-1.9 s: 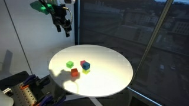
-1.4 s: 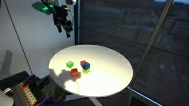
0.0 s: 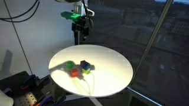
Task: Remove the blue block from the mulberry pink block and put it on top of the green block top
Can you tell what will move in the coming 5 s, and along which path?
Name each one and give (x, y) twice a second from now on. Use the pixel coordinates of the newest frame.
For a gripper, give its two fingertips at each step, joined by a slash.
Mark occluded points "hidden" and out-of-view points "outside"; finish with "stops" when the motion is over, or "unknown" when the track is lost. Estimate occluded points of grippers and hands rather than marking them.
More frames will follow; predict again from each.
gripper: (83, 41)/(76, 37) (87, 44)/(80, 40) (91, 48)/(84, 45) (91, 53)/(85, 49) (91, 55)/(84, 51) (91, 55)/(84, 51) (89, 59)/(82, 55) (89, 61)/(83, 57) (89, 63)/(83, 59) (90, 64)/(84, 60) (90, 64)/(84, 61)

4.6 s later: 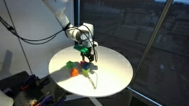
blue block: (86, 66) (86, 66) (86, 66) (86, 66) (87, 65) (87, 62) (87, 59) (84, 57) (79, 56) (75, 57) (71, 58)
gripper: (90, 64)/(84, 60) (90, 65)/(84, 61) (90, 66)/(84, 62) (90, 67)/(84, 64) (88, 67)/(85, 65) (89, 65)/(86, 63) (90, 60)/(87, 58) (87, 57)/(83, 56) (81, 57)/(77, 56) (77, 58)/(73, 57) (74, 59)/(69, 58)

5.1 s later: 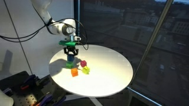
gripper: (74, 59)/(69, 58) (73, 60)/(69, 59) (73, 60)/(69, 59) (74, 60)/(69, 60) (76, 60)/(68, 59) (78, 57)/(70, 56) (78, 54)/(70, 52) (78, 52)/(72, 49) (77, 49)/(71, 45) (73, 49)/(68, 45) (69, 50)/(64, 47)

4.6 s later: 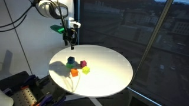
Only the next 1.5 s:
gripper: (72, 50)/(67, 46) (69, 50)/(63, 46) (69, 48)/(63, 44) (69, 48)/(63, 44)

